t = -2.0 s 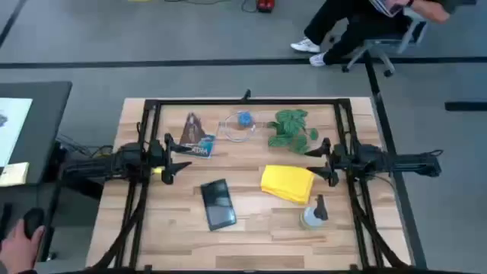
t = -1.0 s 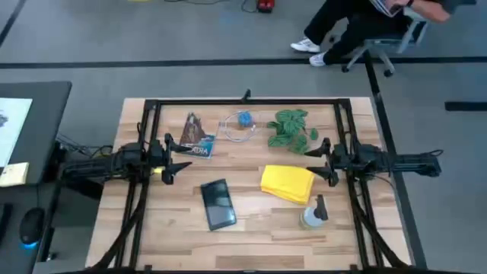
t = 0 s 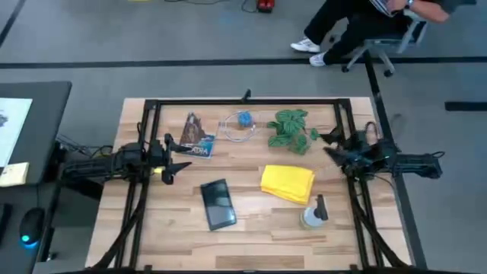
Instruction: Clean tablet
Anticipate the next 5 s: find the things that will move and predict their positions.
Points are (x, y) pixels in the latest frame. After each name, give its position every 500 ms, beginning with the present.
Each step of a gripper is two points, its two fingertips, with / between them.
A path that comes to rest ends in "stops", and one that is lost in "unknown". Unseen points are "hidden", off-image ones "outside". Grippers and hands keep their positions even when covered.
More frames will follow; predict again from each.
spray bottle: (314, 215) (314, 215) (314, 215) (314, 215) (314, 215) (314, 215) hidden hidden hidden (309, 221) (326, 239)
right gripper: (318, 135)/(323, 148) (303, 145)/(305, 163) (309, 168)/(307, 185) (313, 187)/(310, 202) (311, 198)/(305, 212) (318, 203)/(308, 216) (316, 207)/(307, 219) (315, 208)/(308, 218) (315, 210)/(308, 218) (316, 215)/(307, 224) (332, 233)/(322, 241)

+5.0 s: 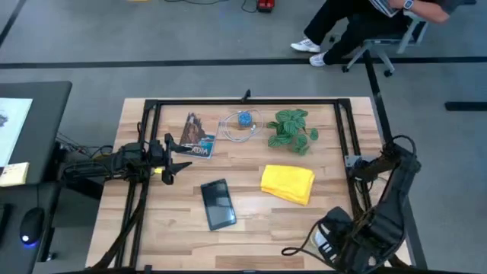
yellow cloth: (288, 183) (288, 183) (288, 183) (288, 183) (288, 183) (288, 183) (288, 184) (288, 184) (280, 188) (265, 193) (253, 183)
left gripper: (192, 148)/(192, 163) (192, 148)/(192, 163) (192, 148)/(192, 163) (192, 148)/(192, 163) (192, 148)/(192, 163) (192, 149)/(192, 163) (192, 149)/(192, 162) (193, 150)/(192, 161) (193, 150)/(192, 161) (195, 151)/(194, 164) (203, 169)/(201, 183)
right gripper: (332, 233)/(322, 241) (326, 230)/(317, 237) (327, 224)/(313, 237) (315, 208)/(305, 223) (276, 171)/(274, 188) (271, 173)/(270, 189) (271, 176)/(271, 189) (272, 179)/(272, 189) (263, 186)/(263, 189) (250, 186)/(250, 189) (244, 175)/(245, 178)

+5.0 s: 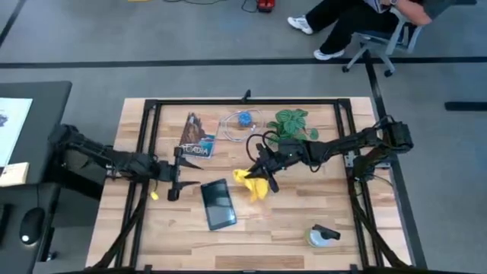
yellow cloth: (253, 183) (252, 183) (253, 186) (254, 190) (243, 183) (233, 177) (227, 173) (221, 172) (216, 171) (212, 170) (212, 169)
left gripper: (203, 169)/(201, 183) (235, 179)/(232, 193) (237, 182)/(237, 185) (234, 177)/(234, 180) (225, 180)/(227, 183) (214, 176)/(216, 179) (204, 176)/(206, 179) (203, 178)/(205, 184) (201, 181)/(204, 189) stops
right gripper: (244, 175)/(245, 178) (243, 176)/(243, 179) (247, 178)/(247, 186) (250, 183)/(250, 193) (247, 183)/(250, 198) (250, 173)/(251, 187) (246, 175)/(247, 188) (240, 174)/(240, 187) (233, 172)/(234, 185) (228, 171)/(229, 183) (229, 170)/(230, 182)

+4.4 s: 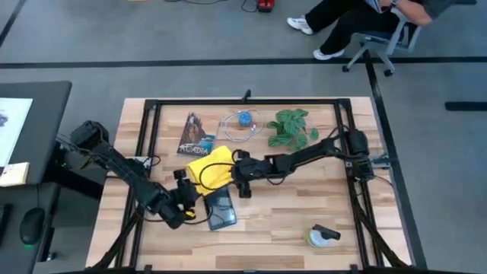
left gripper: (199, 183)/(203, 193) (201, 182)/(205, 190) (203, 181)/(206, 187) (203, 180)/(206, 185) stops

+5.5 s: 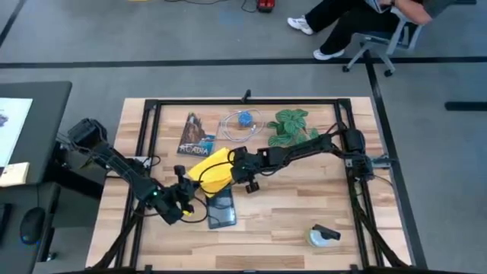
left gripper: (202, 180)/(202, 183) (204, 180)/(205, 183) (205, 180)/(205, 183) (205, 180)/(205, 183) (205, 180)/(205, 183) (205, 180)/(205, 183) (205, 180)/(205, 183) (205, 180)/(205, 183) (203, 176)/(204, 179) (196, 161)/(197, 164) (197, 164)/(199, 167)
right gripper: (231, 174)/(232, 177) (231, 170)/(232, 174) (231, 168)/(232, 171) (230, 170)/(231, 173) (228, 175)/(230, 178) (229, 173)/(230, 176) (229, 170)/(231, 174) (230, 167)/(231, 170) (228, 160)/(229, 163) (220, 144)/(222, 147) (222, 145)/(226, 150)

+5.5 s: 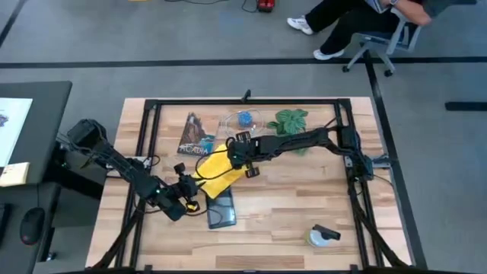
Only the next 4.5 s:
left gripper: (203, 179)/(205, 183) (203, 179)/(205, 185) (202, 179)/(204, 186) (202, 179)/(203, 187) (202, 179)/(203, 187) (197, 176)/(199, 184) stops
right gripper: (230, 158)/(237, 167) (229, 168)/(236, 178) (227, 178)/(235, 189) (217, 186)/(225, 198) (215, 186)/(221, 198) (212, 185)/(217, 197) (212, 186)/(217, 198) (221, 178)/(227, 190) (227, 170)/(234, 182) (230, 168)/(237, 180)

